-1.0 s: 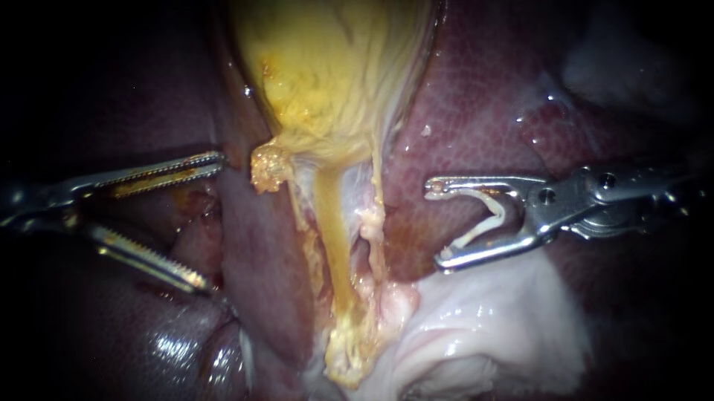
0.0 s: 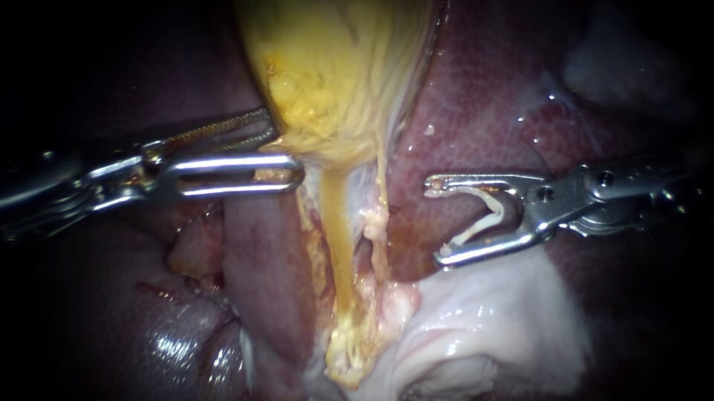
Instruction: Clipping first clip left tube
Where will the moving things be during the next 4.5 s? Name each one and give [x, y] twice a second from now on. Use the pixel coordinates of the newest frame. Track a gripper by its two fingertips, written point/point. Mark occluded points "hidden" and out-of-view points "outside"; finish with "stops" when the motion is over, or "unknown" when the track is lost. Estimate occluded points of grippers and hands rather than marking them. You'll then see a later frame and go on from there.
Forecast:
white surgical clip: [473, 216] [473, 216] [473, 216] [433, 247] [379, 274] [356, 289] [340, 312] [325, 327] stops
yellow gallbladder with ducts: [337, 102] [336, 102] [325, 95] [319, 96] [321, 99] [322, 101] [324, 102] [328, 104] stops
left gripper: [271, 123]/[302, 175] [287, 157]/[295, 165] [261, 143]/[269, 149] [245, 148]/[253, 156] [249, 156]/[258, 165] [253, 159]/[261, 167] [261, 156]/[270, 163] [279, 156]/[286, 164] [284, 162]/[291, 170] [282, 165]/[290, 173]
right gripper: [425, 185]/[437, 262] [425, 185]/[437, 262] [425, 185]/[437, 262] [385, 218]/[396, 291] [342, 249]/[345, 313] [326, 265]/[326, 328] [305, 292]/[315, 353] [284, 313]/[303, 369] [284, 317]/[297, 354] [289, 329]/[295, 340]

